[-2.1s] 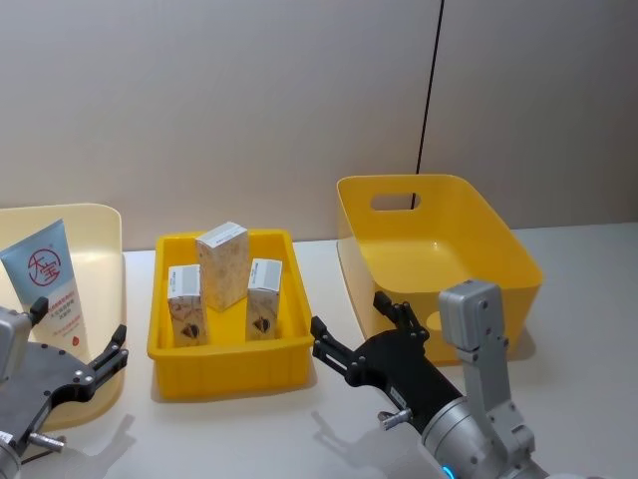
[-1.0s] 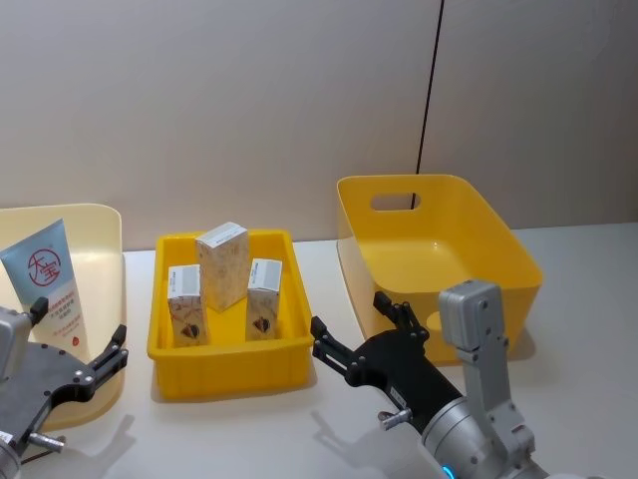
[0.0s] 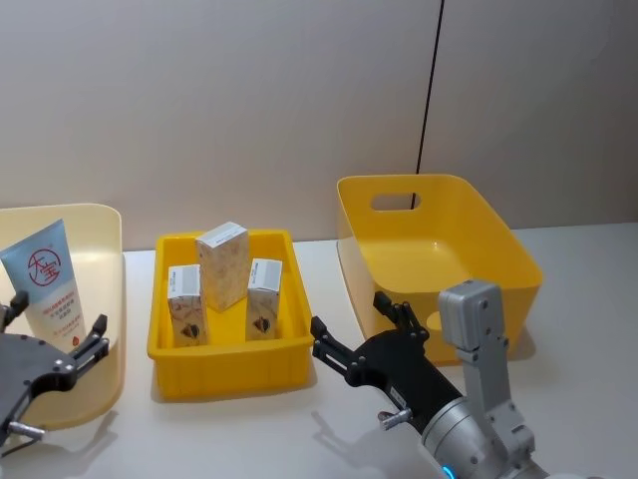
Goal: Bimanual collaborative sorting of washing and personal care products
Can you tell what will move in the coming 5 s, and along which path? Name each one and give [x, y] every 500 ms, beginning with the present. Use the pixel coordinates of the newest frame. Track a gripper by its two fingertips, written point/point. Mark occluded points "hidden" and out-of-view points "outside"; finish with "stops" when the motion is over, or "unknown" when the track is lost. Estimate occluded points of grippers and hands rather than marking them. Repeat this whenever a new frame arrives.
blue and white cleanser tube: [50, 294] [50, 294] [50, 294] [50, 294] [50, 294] [49, 294] [45, 292] [59, 278] [77, 260] [101, 250] [151, 270]
robot's left gripper: [19, 291]/[97, 315] outside/[71, 302] outside/[53, 292] outside/[52, 284] outside/[62, 271] [18, 258]/[53, 263] [27, 260]/[41, 261] [15, 231]/[29, 234] [33, 210]/[47, 215] [92, 212]/[105, 219] [150, 232]/[162, 240]

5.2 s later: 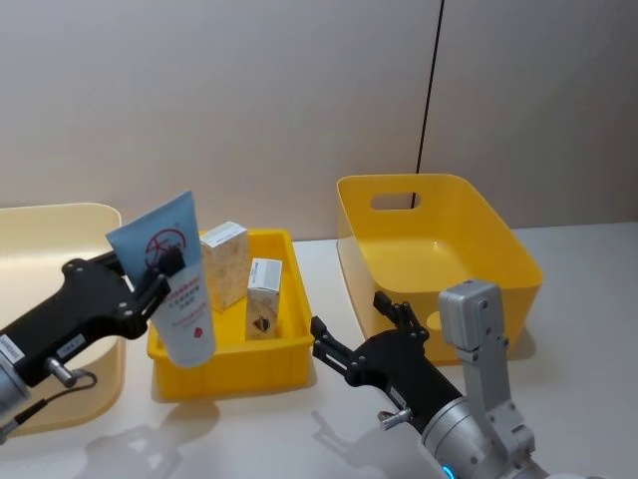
blue and white cleanser tube: [170, 277] [184, 286] [188, 288] [189, 289] [189, 289] [189, 289] [189, 289] [188, 289] [192, 288] [221, 278] [290, 241]
robot's left gripper: [161, 238]/[173, 246] [176, 246]/[187, 254] [180, 248]/[191, 257] [181, 249]/[192, 257] [181, 249]/[192, 258] [181, 249]/[192, 258] [181, 249]/[192, 258] [181, 249]/[192, 258] [181, 246]/[196, 258] [170, 236]/[211, 267] [163, 233]/[216, 273]
robot's right gripper: [315, 325]/[376, 299] [307, 326]/[366, 296] [275, 327]/[330, 290] [214, 332]/[268, 287] [194, 335]/[251, 287] [178, 350]/[234, 297] [166, 351]/[222, 298] [167, 341]/[208, 303] [168, 337]/[204, 305] [200, 321]/[231, 296] [268, 283]/[297, 264]

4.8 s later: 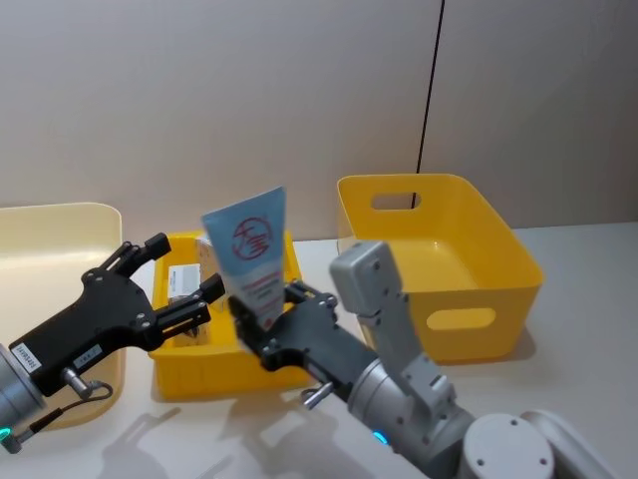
blue and white cleanser tube: [254, 264] [344, 206] [404, 174] [445, 167] [452, 196] [450, 235] [449, 273] [453, 269] [454, 269] [460, 270] [464, 271]
robot's left gripper: [163, 233]/[216, 273] [163, 233]/[216, 273] [163, 233]/[216, 273] [163, 233]/[216, 273] [163, 233]/[216, 273] [163, 233]/[216, 273] [163, 233]/[216, 273] [163, 233]/[216, 273] [163, 233]/[216, 273] [163, 233]/[216, 273] [153, 242]/[209, 280]
robot's right gripper: [236, 303]/[265, 282] [320, 241]/[350, 226] [398, 180]/[429, 168] [429, 191]/[461, 182] [434, 227]/[464, 219] [425, 242]/[465, 231] [414, 249]/[475, 233] [413, 244]/[476, 229] [414, 207]/[480, 193] [418, 185]/[486, 172] [398, 207]/[464, 192]

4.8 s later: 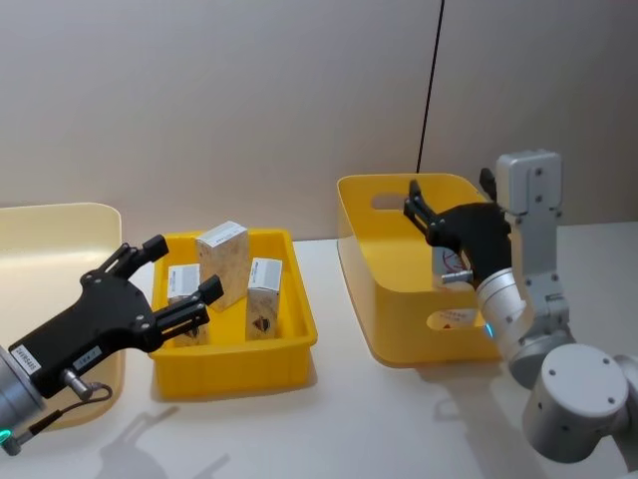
robot's left gripper: [160, 235]/[214, 275] [134, 256]/[195, 292] [96, 278]/[163, 309] [54, 294]/[128, 322] [40, 298]/[116, 325] stops
robot's right gripper: [414, 188]/[482, 175] [361, 254]/[425, 234] [316, 322]/[377, 296] [315, 325]/[376, 299] [312, 325]/[373, 298] [299, 318]/[360, 289] [280, 306]/[339, 279] [261, 299]/[319, 274] [243, 302]/[301, 278] [241, 300]/[301, 278] [237, 296]/[299, 276]

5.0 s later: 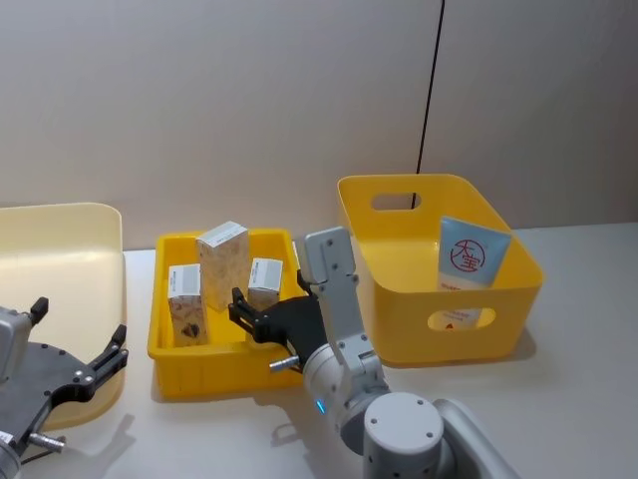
beige soap box: [263, 299] [263, 299] [263, 299] [265, 299] [267, 298] [271, 272] [275, 245] [298, 225] [351, 212] [404, 200] [431, 208]
robot's right gripper: [237, 296]/[299, 276] [235, 289]/[297, 270] [235, 288]/[297, 269] [241, 284]/[294, 269] [254, 280]/[283, 272] [255, 276]/[284, 268] [258, 240]/[288, 232] [283, 182]/[314, 174] [368, 145]/[402, 139] [417, 165]/[452, 160] [430, 187]/[464, 183]

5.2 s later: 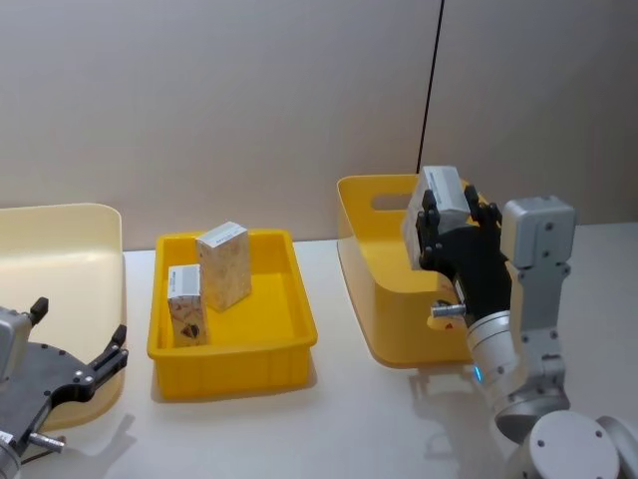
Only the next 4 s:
beige soap box: [435, 218] [425, 233] [413, 245] hidden [401, 297] hidden hidden [401, 297] [401, 297]
robot's right gripper: [430, 196]/[464, 191] [418, 211]/[450, 206] [405, 224]/[436, 218] [397, 239]/[437, 232] [384, 247]/[450, 235] [362, 238]/[429, 223] [339, 232]/[406, 213] [328, 273]/[392, 250] [315, 320]/[377, 294]

